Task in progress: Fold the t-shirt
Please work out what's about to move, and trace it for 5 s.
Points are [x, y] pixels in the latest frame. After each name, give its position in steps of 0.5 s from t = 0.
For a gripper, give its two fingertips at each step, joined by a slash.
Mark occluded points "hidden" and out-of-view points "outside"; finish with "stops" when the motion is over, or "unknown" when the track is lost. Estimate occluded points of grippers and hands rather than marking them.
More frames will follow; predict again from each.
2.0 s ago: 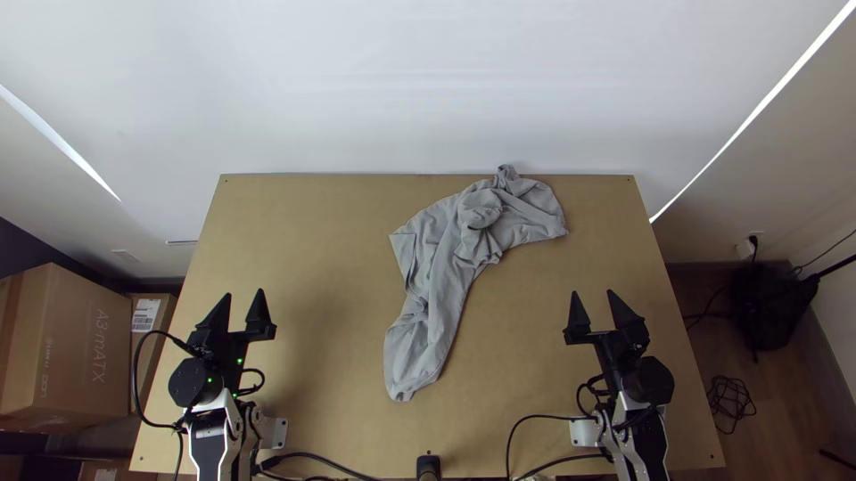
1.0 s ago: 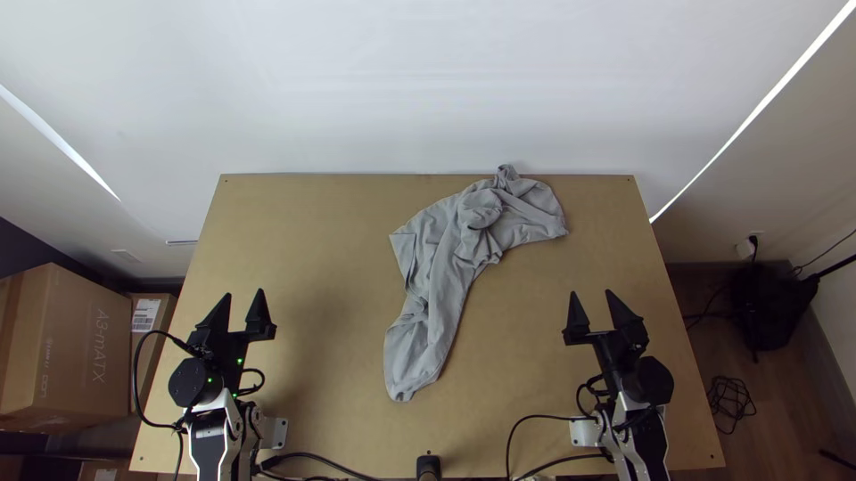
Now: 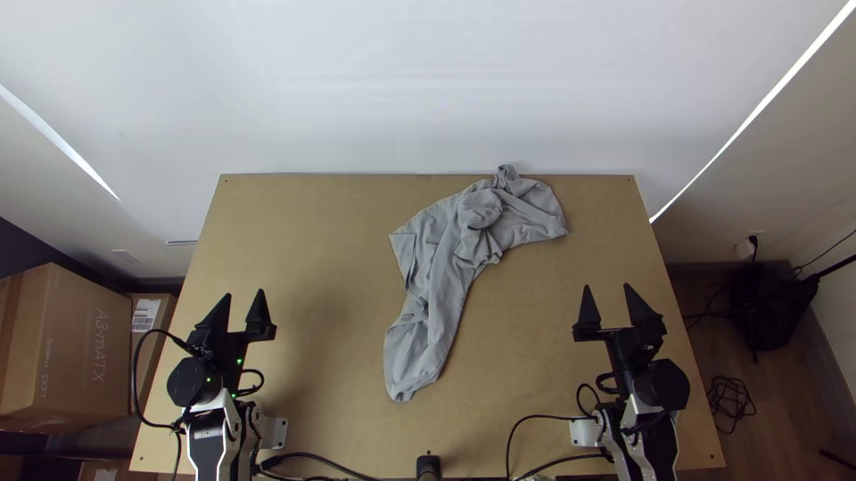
robot's left gripper: [233, 294]/[269, 290] [186, 236]/[228, 229] [148, 190]/[197, 182] [180, 241]/[227, 233] [235, 276]/[278, 280] [243, 276]/[285, 280] [250, 280]/[291, 287] [329, 321]/[357, 353] [358, 358]/[372, 400] [389, 371]/[400, 413] [397, 381]/[407, 420]
robot's right gripper: [583, 284]/[626, 282] [582, 221]/[627, 216] [526, 162]/[564, 168] [495, 167]/[523, 185] [483, 183]/[506, 207] [475, 194]/[498, 217] [464, 200]/[489, 221] [498, 187]/[524, 210] [515, 188]/[541, 211] stops

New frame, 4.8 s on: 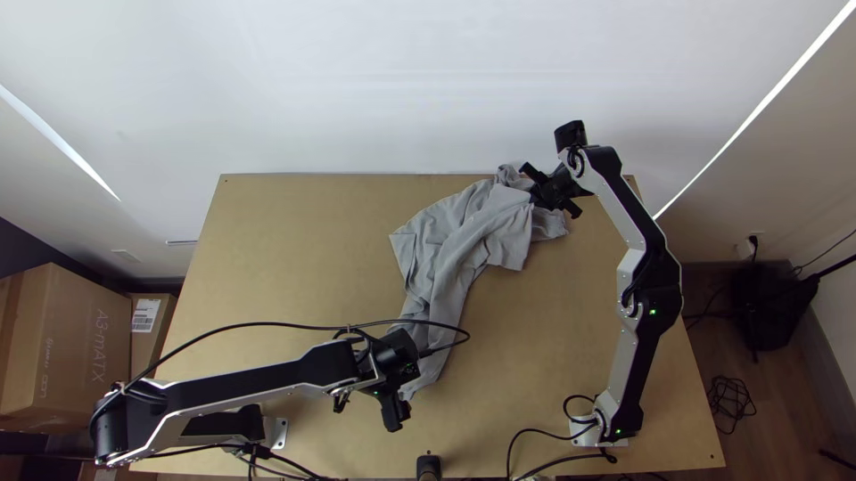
gray t-shirt: [461, 259] [467, 255] [474, 245] [468, 195] [468, 131] [479, 174] [438, 307] [427, 358] [432, 349] [432, 327] [430, 298]
robot's left gripper: [399, 376]/[410, 417] [399, 378]/[411, 416] [367, 320]/[391, 346] [312, 195]/[318, 196] [166, 27]/[166, 27] outside [48, 248]/[48, 248] [236, 272]/[236, 272] [279, 254]/[279, 254] [293, 219]/[293, 219] [283, 186]/[316, 182]
robot's right gripper: [517, 189]/[543, 211] [526, 173]/[552, 198] [567, 182]/[596, 206] [631, 118]/[669, 132] [727, 8]/[779, 22] outside [758, 175]/[807, 163] [571, 247]/[604, 247] [532, 225]/[562, 230] [518, 199]/[547, 206] [518, 163]/[547, 172]

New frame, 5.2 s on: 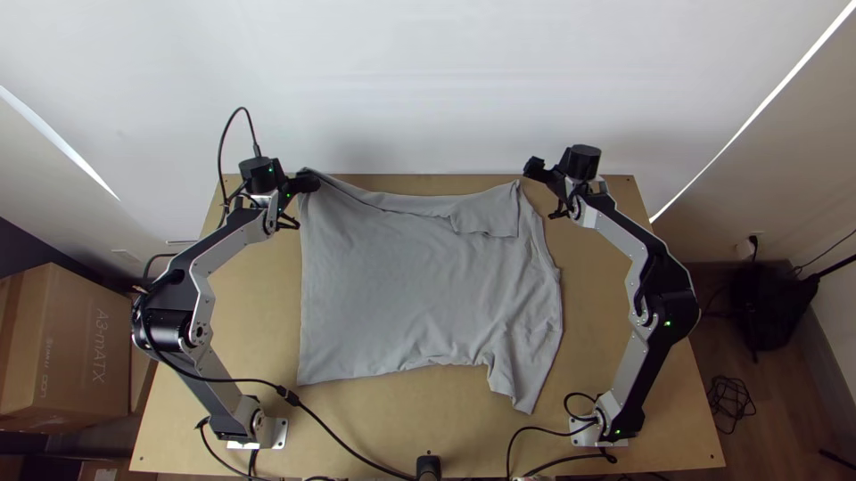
robot's left gripper: [281, 176]/[314, 171] [254, 172]/[286, 160] [271, 207]/[291, 184] [215, 197]/[244, 178] [199, 231]/[234, 218] [201, 236]/[235, 222] [201, 238]/[236, 225] [234, 298]/[272, 306] [262, 372]/[287, 399] [285, 372]/[304, 400] [295, 368]/[314, 395]
robot's right gripper: [526, 156]/[555, 166] [574, 135]/[607, 151] [590, 208]/[622, 221] [569, 282]/[599, 295] [553, 308]/[581, 321] [549, 311]/[576, 323] [539, 319]/[566, 329] [534, 320]/[561, 328] [535, 320]/[563, 328] stops

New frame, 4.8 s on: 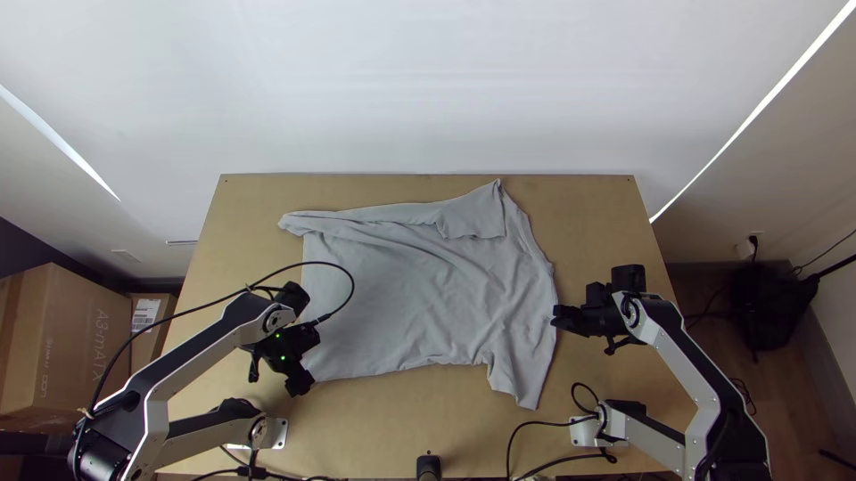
gray t-shirt: [429, 290] [433, 289] [443, 257] [437, 192] [430, 127] [427, 173] [426, 292] [430, 359] [435, 344] [433, 323] [430, 301]
robot's left gripper: [291, 371]/[309, 398] [315, 356]/[336, 380] [271, 284]/[308, 291] [198, 162]/[249, 160] [86, 37]/[154, 27] outside outside/[16, 174] [236, 262]/[280, 269] [269, 244]/[307, 248] [269, 220]/[304, 219] [280, 200]/[312, 197]
robot's right gripper: [537, 316]/[565, 327] [548, 310]/[575, 323] [575, 263]/[603, 275] [598, 149]/[633, 159] outside/[762, 16] outside outside [576, 240]/[611, 244] [547, 232]/[578, 239] [535, 212]/[563, 220] [529, 192]/[556, 202]

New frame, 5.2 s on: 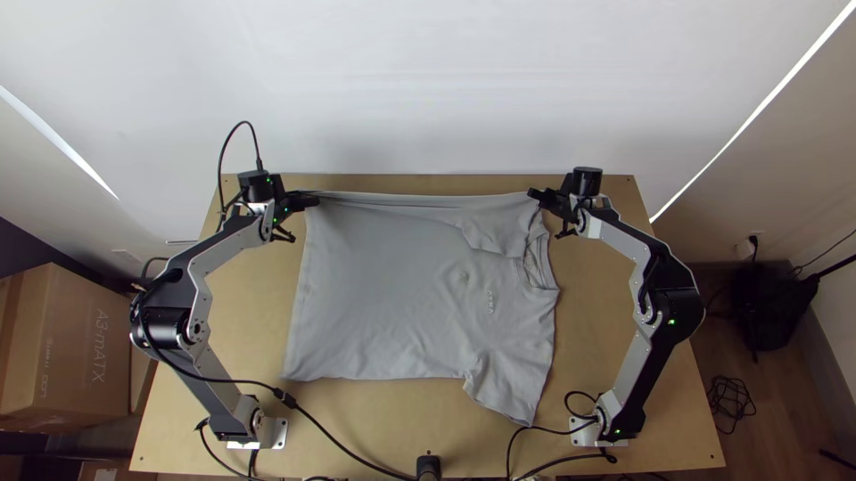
robot's left gripper: [283, 196]/[314, 192] [281, 195]/[313, 189] [276, 219]/[308, 212] [277, 236]/[308, 228] [282, 246]/[314, 241] [255, 235]/[289, 229] [249, 237]/[284, 231] [248, 239]/[284, 234] [248, 247]/[285, 243] [264, 312]/[295, 330] [266, 352]/[288, 374]
robot's right gripper: [529, 187]/[555, 197] [531, 181]/[557, 196] [522, 203]/[550, 217] [524, 226]/[553, 240] [533, 233]/[563, 247] [578, 235]/[609, 255] [558, 305]/[589, 326] [543, 339]/[576, 354] [530, 348]/[562, 358] stops

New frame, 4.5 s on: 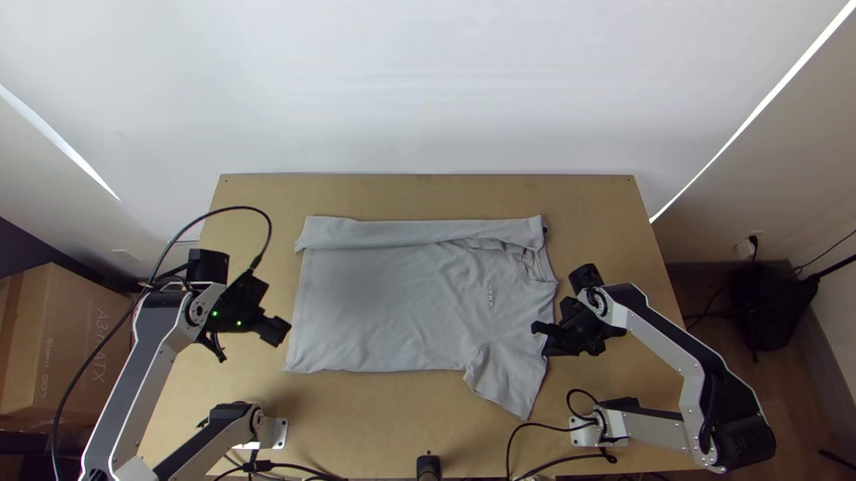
gray t-shirt: [428, 303] [428, 303] [428, 303] [429, 300] [431, 294] [432, 287] [428, 269] [424, 255] stops
robot's left gripper: [264, 312]/[295, 330] [266, 352]/[288, 374] [272, 357]/[291, 382] [286, 356]/[303, 381] [274, 342]/[293, 363] [287, 315]/[287, 315] [284, 275]/[284, 275] [286, 229]/[286, 229] [291, 208]/[314, 218] [271, 224]/[291, 222] [288, 239]/[307, 238]
robot's right gripper: [525, 348]/[558, 357] [527, 347]/[560, 356] [528, 349]/[560, 358] [530, 347]/[563, 357] [545, 337]/[576, 350] [542, 312]/[571, 328] [540, 275]/[568, 292] [537, 222]/[563, 239] [532, 210]/[556, 229] [570, 171]/[585, 199] [590, 150]/[600, 181]

